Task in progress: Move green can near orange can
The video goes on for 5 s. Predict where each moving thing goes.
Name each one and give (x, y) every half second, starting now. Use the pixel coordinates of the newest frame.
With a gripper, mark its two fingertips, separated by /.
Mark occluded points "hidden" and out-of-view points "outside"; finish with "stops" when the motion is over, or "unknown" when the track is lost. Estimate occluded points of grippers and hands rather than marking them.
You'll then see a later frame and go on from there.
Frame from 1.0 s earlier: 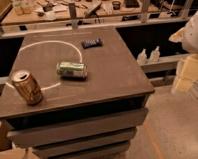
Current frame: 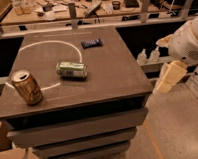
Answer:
green soda can: (72, 70) (72, 70) (72, 70) (72, 70) (72, 70) (72, 70) (72, 70) (71, 70) (67, 70) (55, 77) (45, 85)
orange soda can: (27, 87) (27, 87) (27, 87) (27, 87) (27, 87) (27, 87) (27, 87) (27, 87) (27, 87) (24, 88) (16, 91)
robot gripper with yellow fingers: (156, 93)/(157, 43) (141, 93)/(144, 47) (127, 94)/(131, 51) (110, 90)/(117, 50) (93, 85)/(103, 47) (83, 85)/(93, 51) (76, 84)/(84, 56) (72, 78)/(76, 61) (68, 73)/(70, 59) (58, 80)/(57, 66) (49, 88)/(47, 73)

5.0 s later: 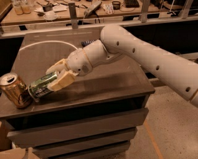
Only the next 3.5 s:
green soda can: (45, 85) (47, 85) (48, 85) (49, 86) stops
robot gripper with yellow fingers: (49, 88)/(47, 73) (50, 88)/(49, 74) (51, 90)/(52, 75) (54, 98)/(55, 71) (56, 102)/(57, 68) (59, 104)/(58, 65) (64, 100)/(66, 61) (70, 96)/(73, 57)

